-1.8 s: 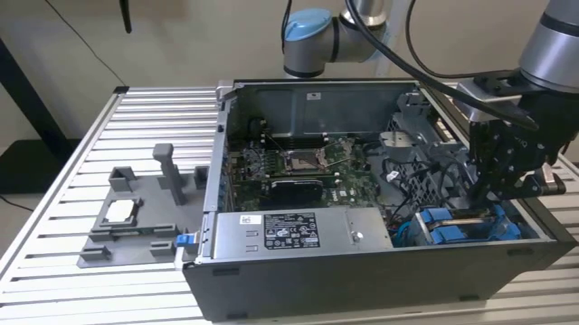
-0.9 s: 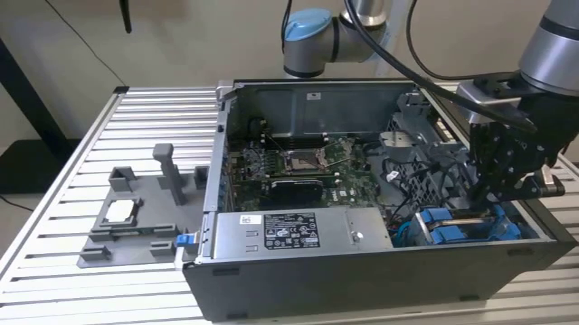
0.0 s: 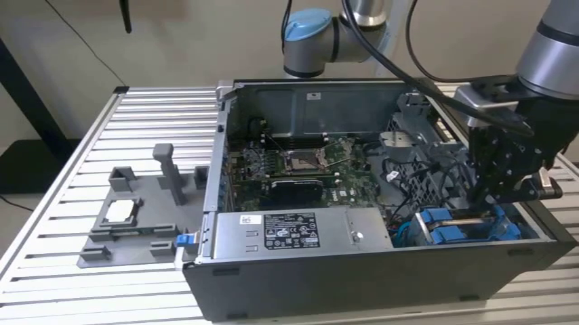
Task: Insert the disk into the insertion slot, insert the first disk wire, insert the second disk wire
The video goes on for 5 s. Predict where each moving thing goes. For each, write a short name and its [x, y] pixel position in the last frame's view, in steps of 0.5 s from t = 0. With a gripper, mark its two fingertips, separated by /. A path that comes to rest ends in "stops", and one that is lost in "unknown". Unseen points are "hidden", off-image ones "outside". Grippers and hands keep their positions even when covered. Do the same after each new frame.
gripper: [475, 203]/[478, 208] [473, 205]/[477, 210] [473, 205]/[477, 210] [472, 202]/[479, 212] [478, 194]/[485, 204] [483, 187]/[491, 197] [487, 185]/[494, 194] [485, 185]/[493, 194] [482, 184]/[490, 193] [477, 182]/[484, 191] [473, 179]/[480, 188]

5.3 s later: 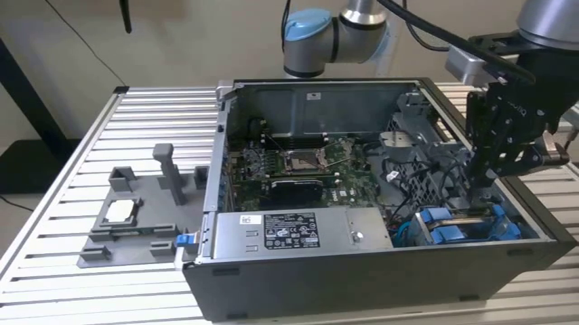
gripper: [472, 176]/[479, 186] [471, 172]/[478, 181] [467, 168]/[474, 177] [459, 160]/[466, 169] [453, 156]/[460, 164] [454, 156]/[461, 163] [452, 154]/[459, 161] [448, 154]/[455, 162] [443, 155]/[450, 162] [440, 155]/[447, 162] [436, 155]/[443, 163]

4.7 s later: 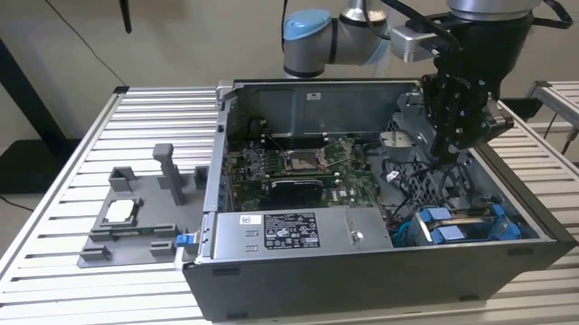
gripper: [438, 155]/[445, 162] [434, 156]/[441, 163] [430, 158]/[437, 165] [426, 159]/[434, 166] [422, 160]/[430, 168] stops

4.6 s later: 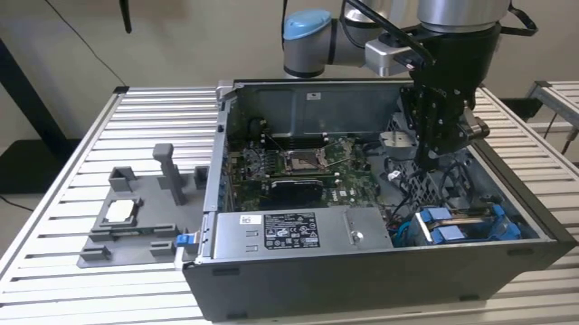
black disk cable with white tag: [404, 173] [404, 174] [404, 174] [404, 175] [409, 177] [414, 179] [418, 180] [421, 180] [424, 181] stops
gripper: [423, 164]/[426, 167] [423, 164]/[426, 167] [423, 164]/[426, 167] [423, 168]/[426, 171] [429, 176]/[431, 179] [437, 183]/[440, 186] [443, 188]/[446, 191] [451, 191]/[454, 194] [457, 192]/[460, 195] stops

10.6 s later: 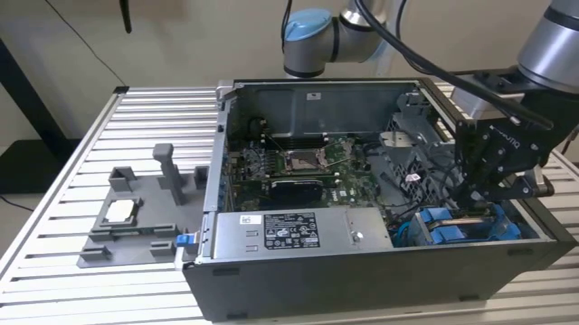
gripper: [459, 201]/[462, 204] [459, 201]/[462, 205] [459, 202]/[462, 205] [459, 203]/[461, 206] [458, 204]/[461, 207] [458, 205]/[460, 208] [458, 205]/[460, 208] [457, 202]/[462, 210] [461, 196]/[467, 204] [465, 189]/[471, 197] [467, 186]/[474, 194]

